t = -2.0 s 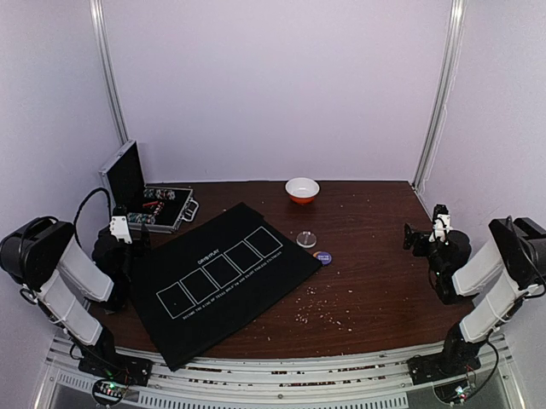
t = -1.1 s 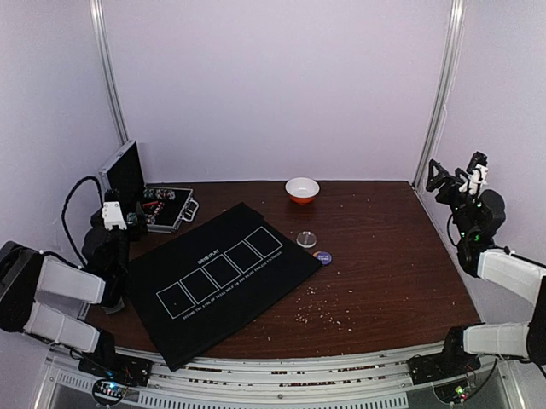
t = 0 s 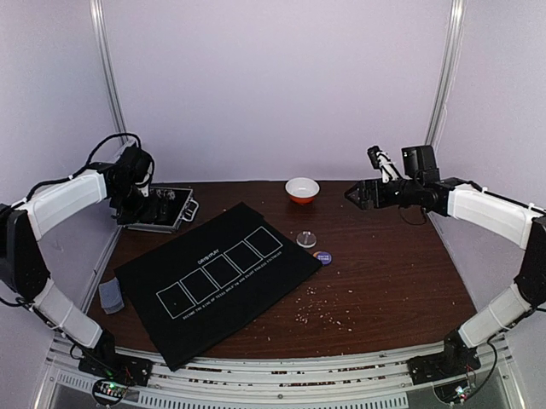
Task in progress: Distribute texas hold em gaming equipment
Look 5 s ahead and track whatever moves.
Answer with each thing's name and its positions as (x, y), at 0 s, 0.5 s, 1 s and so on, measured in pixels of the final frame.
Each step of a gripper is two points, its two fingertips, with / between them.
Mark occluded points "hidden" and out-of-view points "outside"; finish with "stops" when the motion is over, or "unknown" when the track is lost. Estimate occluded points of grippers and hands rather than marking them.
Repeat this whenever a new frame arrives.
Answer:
clear round dealer button: (306, 239) (306, 239) (306, 239) (308, 239) (311, 239) (313, 239) (315, 239) (316, 239) (316, 238) (316, 233) hidden
robot's left gripper: (136, 221)/(167, 219) (136, 243)/(166, 240) (144, 237)/(173, 234) (150, 229)/(179, 228) (152, 226)/(180, 227) (152, 224)/(180, 224) stops
robot's right gripper: (345, 194)/(368, 191) (326, 221)/(351, 213) (294, 230)/(318, 221) (298, 239)/(319, 231) (301, 240)/(318, 235) (305, 239)/(319, 235) (306, 238)/(330, 231) (306, 240)/(326, 235) (308, 239)/(324, 233) (308, 237)/(324, 231) (285, 248)/(300, 238)

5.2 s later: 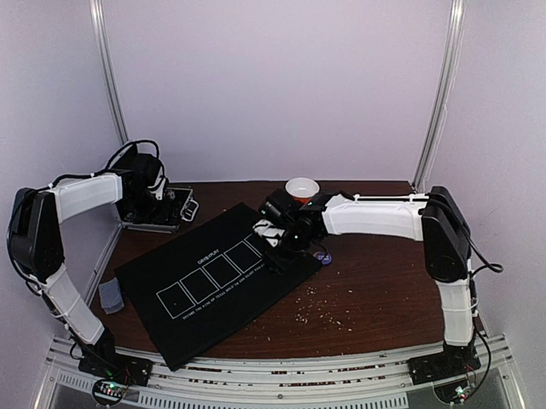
purple small blind button: (323, 257) (323, 257) (323, 257) (323, 257) (324, 258) (339, 262) (347, 262) (347, 260) (347, 264) (345, 269) (344, 270)
orange big blind button: (322, 258) hidden hidden (322, 258) (322, 258) (339, 263) (347, 263) (347, 261) (347, 265) (345, 269) (344, 271)
robot's right gripper: (270, 270)/(283, 257) (253, 304)/(262, 287) (272, 262)/(296, 240) (314, 243)/(338, 236) (313, 252)/(334, 243) (334, 263)/(356, 253) (337, 263)/(355, 259) (340, 260)/(354, 255) (337, 266)/(351, 261) (336, 269)/(349, 263) (333, 272)/(349, 266)

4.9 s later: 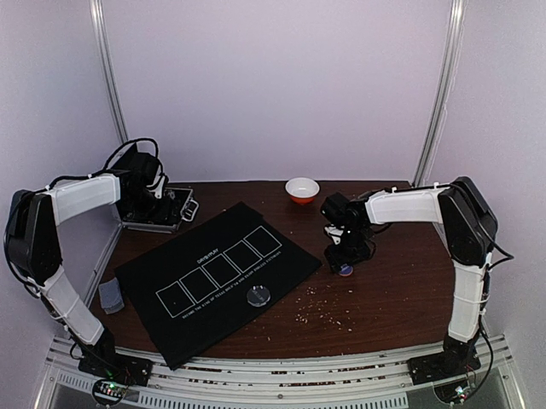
purple small blind button: (345, 269) (343, 272) (327, 272) (312, 272) (299, 272) stops
orange big blind button: (345, 270) (343, 273) (327, 273) (312, 273) (298, 273) stops
robot's left gripper: (152, 218)/(180, 219) (152, 218)/(180, 219) (152, 218)/(180, 219) (152, 218)/(180, 219) (152, 217)/(180, 219) (159, 217)/(185, 217) (198, 216)/(220, 222) (258, 246)/(265, 253) (283, 270)/(288, 278) stops
robot's right gripper: (333, 272)/(351, 264) (335, 272)/(349, 267) (307, 259)/(321, 253) (289, 277)/(306, 267) (290, 275)/(307, 266) (294, 271)/(306, 265) (303, 271)/(316, 266) (307, 265)/(315, 267) (304, 267)/(310, 269) (302, 268)/(306, 269) (307, 267)/(309, 267)

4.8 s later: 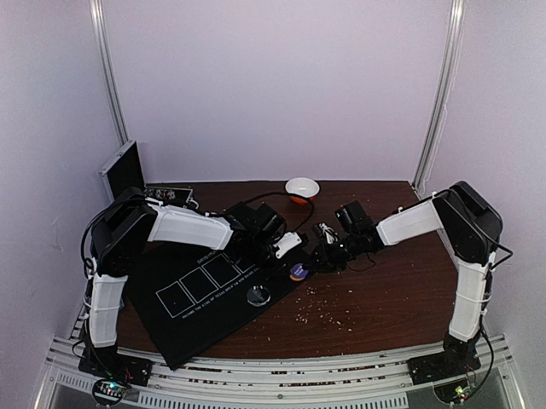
purple small blind button: (299, 271) (307, 268) (308, 266) (298, 263) (288, 261) (279, 260) (197, 254) (151, 268) (141, 278) (141, 283) (141, 283)
robot's left gripper: (283, 268)/(288, 275) (283, 267)/(288, 275) (280, 256)/(286, 266) (282, 241)/(288, 252) (281, 247)/(282, 257) (278, 255)/(278, 256) (187, 246)/(188, 246) (143, 271)/(143, 271) (136, 278)/(140, 274) (120, 277)/(136, 265) (116, 256)/(132, 245)
robot's right gripper: (305, 267)/(306, 268) (312, 265)/(314, 265) (311, 261)/(312, 261) (302, 255)/(302, 255) (291, 253)/(291, 253) (283, 253)/(283, 252) (296, 234)/(307, 229) (303, 248)/(317, 242) (302, 262)/(323, 250) (292, 271)/(311, 257) (299, 276)/(311, 267)

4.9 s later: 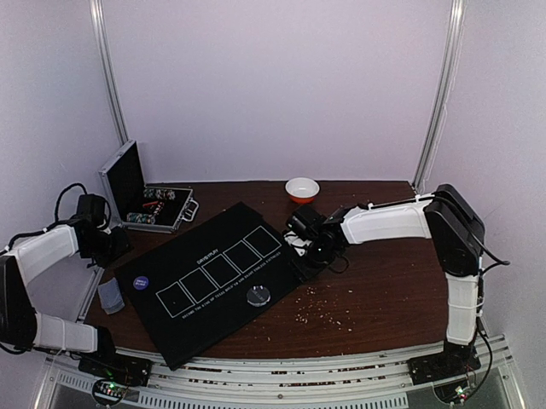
orange big blind button: hidden hidden (229, 214) hidden hidden (241, 224) (242, 224) (244, 224) (250, 225) stops
robot's left gripper: (116, 257)/(132, 246) (117, 252)/(133, 242) (119, 248)/(136, 238) (122, 252)/(138, 242) (122, 253)/(140, 242) (121, 254)/(141, 242) (122, 265)/(139, 254) (128, 268)/(139, 260) (141, 263)/(152, 256) (127, 199)/(152, 195) (135, 213)/(152, 216)
robot's right gripper: (296, 278)/(311, 267) (297, 273)/(310, 264) (239, 219)/(252, 214) (232, 225)/(244, 222) (229, 217)/(255, 213) (267, 181)/(292, 177) (297, 254)/(311, 251) (315, 257)/(316, 257) (333, 258)/(334, 258) (328, 230)/(343, 227) (325, 233)/(341, 229)

